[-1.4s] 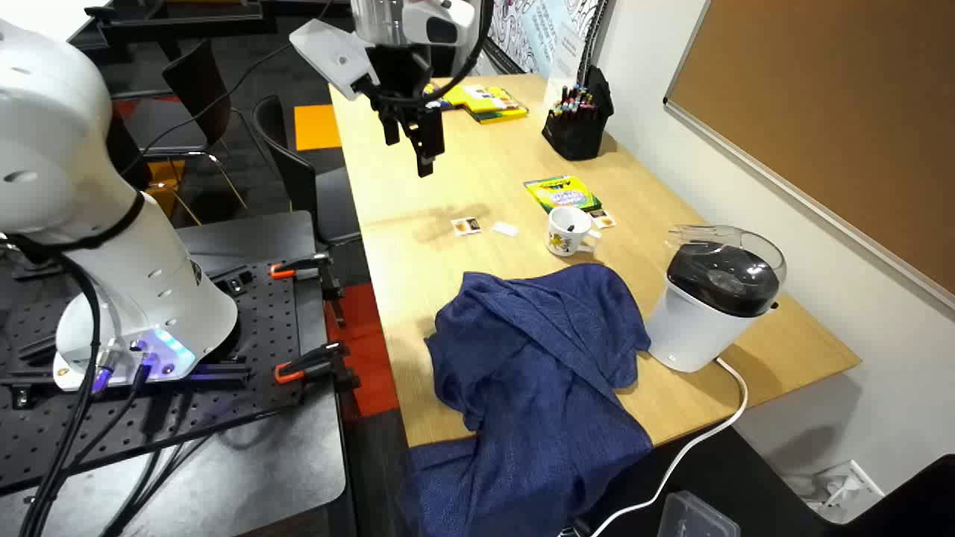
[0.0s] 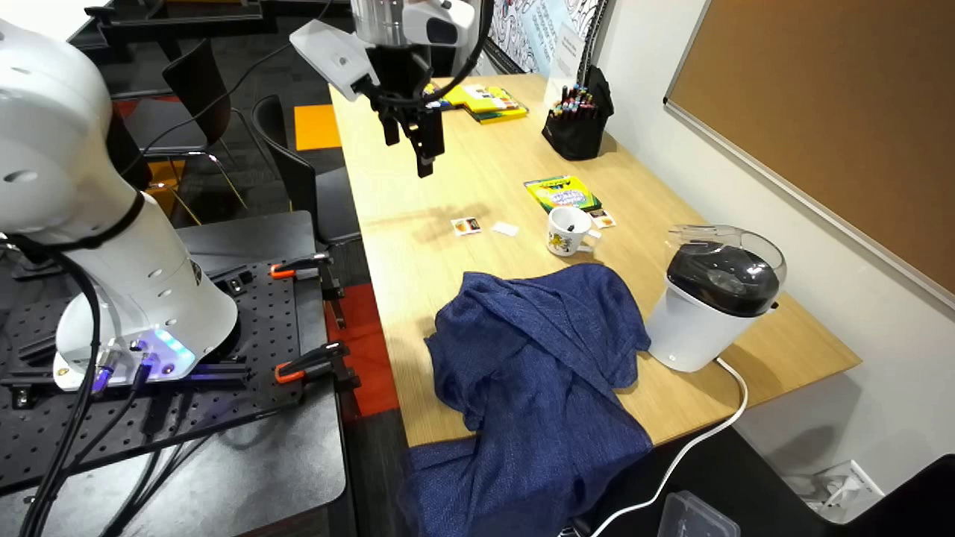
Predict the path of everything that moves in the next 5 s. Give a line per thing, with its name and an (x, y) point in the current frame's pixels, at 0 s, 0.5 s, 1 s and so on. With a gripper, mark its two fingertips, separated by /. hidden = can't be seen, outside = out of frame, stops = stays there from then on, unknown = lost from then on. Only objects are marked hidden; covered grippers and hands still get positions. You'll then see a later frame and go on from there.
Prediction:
gripper: (427, 173)/(396, 144) (445, 161)/(409, 137) (489, 137)/(445, 124) (518, 136)/(467, 131) (540, 145)/(489, 142) (541, 148)/(490, 145) (557, 147)/(507, 149) (570, 164)/(522, 164) (584, 178)/(538, 177) (583, 197)/(539, 192) (583, 210)/(541, 205)

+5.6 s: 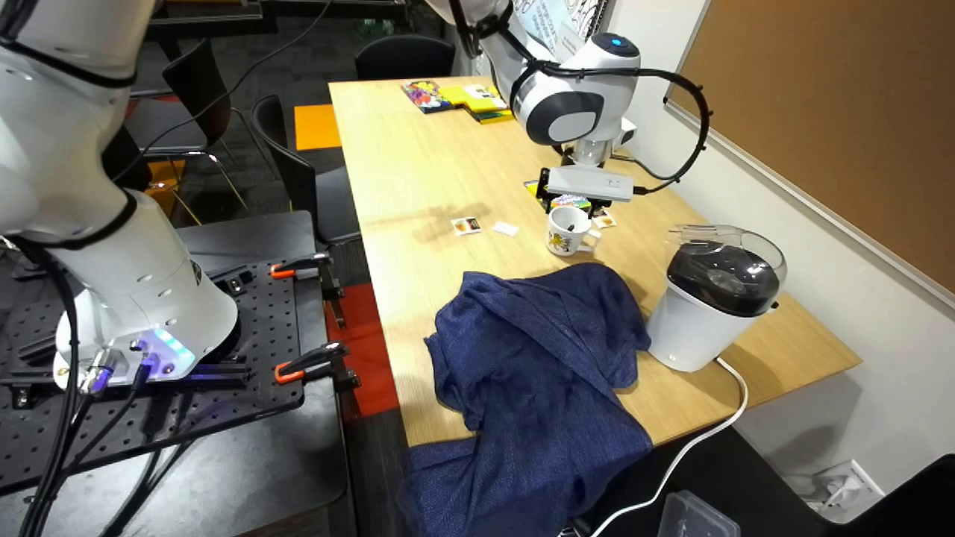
black marker pen: (569, 234) (569, 234) (569, 234) (568, 234) (567, 228) (537, 209) (507, 189) (480, 182) (480, 194) (493, 210) (486, 227)
gripper: (589, 216)/(550, 212) (588, 223)/(557, 218) (586, 230)/(559, 225) (573, 231)/(569, 231) (574, 227)/(570, 226) (562, 211)/(558, 210) (524, 183)/(519, 181) (480, 172)/(475, 171) (489, 200)/(484, 198) (500, 216)/(495, 215) (491, 223)/(487, 223)

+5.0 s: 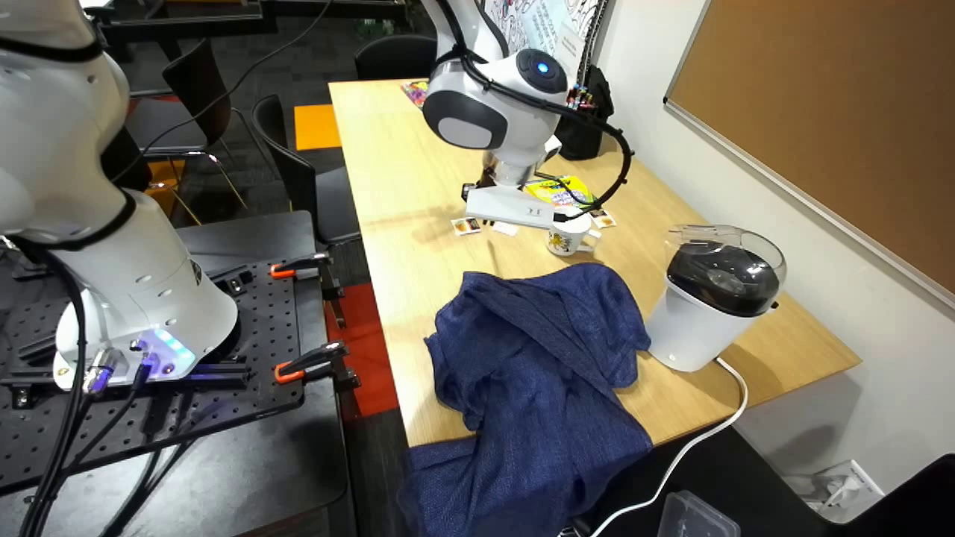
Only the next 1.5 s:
black marker pen: (486, 227) (484, 243) (486, 250) (490, 254)
gripper: (491, 223)/(487, 223) (488, 234)/(483, 234) (506, 233)/(477, 230) (524, 188)/(480, 186)

